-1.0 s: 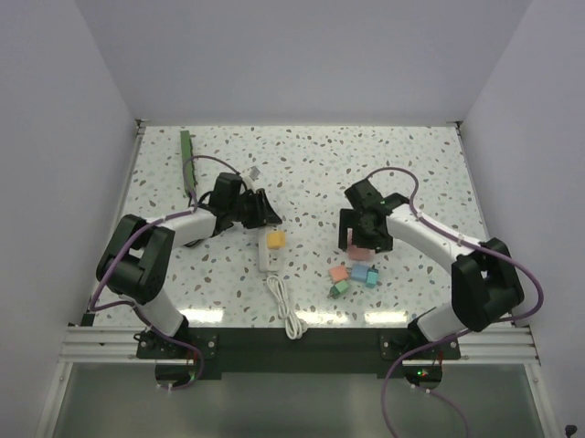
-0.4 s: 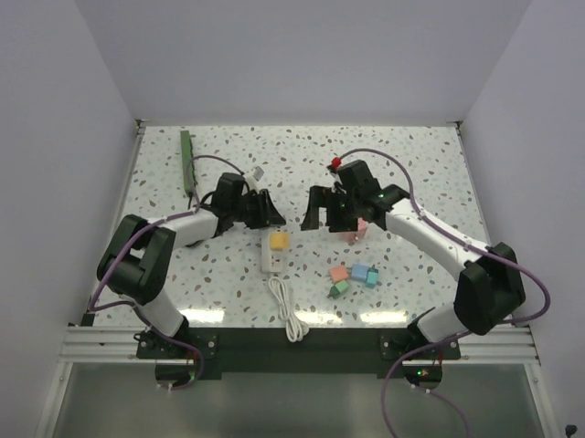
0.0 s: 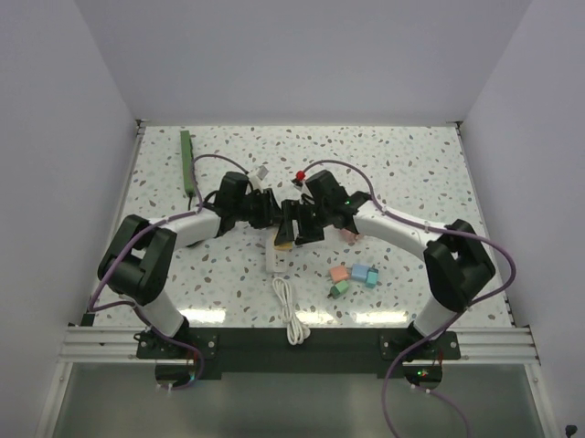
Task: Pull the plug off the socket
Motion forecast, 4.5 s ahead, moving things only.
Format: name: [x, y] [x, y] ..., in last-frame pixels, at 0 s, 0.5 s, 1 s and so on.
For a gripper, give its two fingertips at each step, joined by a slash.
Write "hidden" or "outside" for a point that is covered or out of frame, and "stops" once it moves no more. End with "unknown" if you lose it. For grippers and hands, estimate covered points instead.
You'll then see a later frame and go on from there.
yellow plug: [283, 241] [283, 241] [286, 244] [310, 227] [348, 244] [352, 257] [352, 257] [353, 256] [358, 254] [360, 254]
white power strip: [276, 247] [277, 247] [281, 251] [284, 250] [280, 245] [232, 181] [209, 168] [197, 170] stops
green power strip: [187, 162] [187, 162] [187, 162] [187, 162] [187, 162] [187, 162] [181, 164] [172, 166] [168, 167] [167, 167]
robot's left gripper: [283, 223]/[290, 222] [283, 223]/[290, 221] [284, 234]/[290, 232] [288, 231]/[294, 230] [284, 229]/[292, 228] [235, 166]/[243, 165] [203, 149]/[212, 148] [180, 160]/[207, 158] [187, 152]/[215, 147] [223, 195]/[246, 195]
robot's right gripper: [276, 242]/[295, 242] [277, 242]/[283, 242] [280, 243]/[287, 243] [299, 232]/[306, 232] [340, 242]/[349, 242] [346, 257]/[354, 257] [343, 256]/[351, 256] [342, 252]/[351, 253] [343, 230]/[375, 233] [355, 213]/[389, 213]

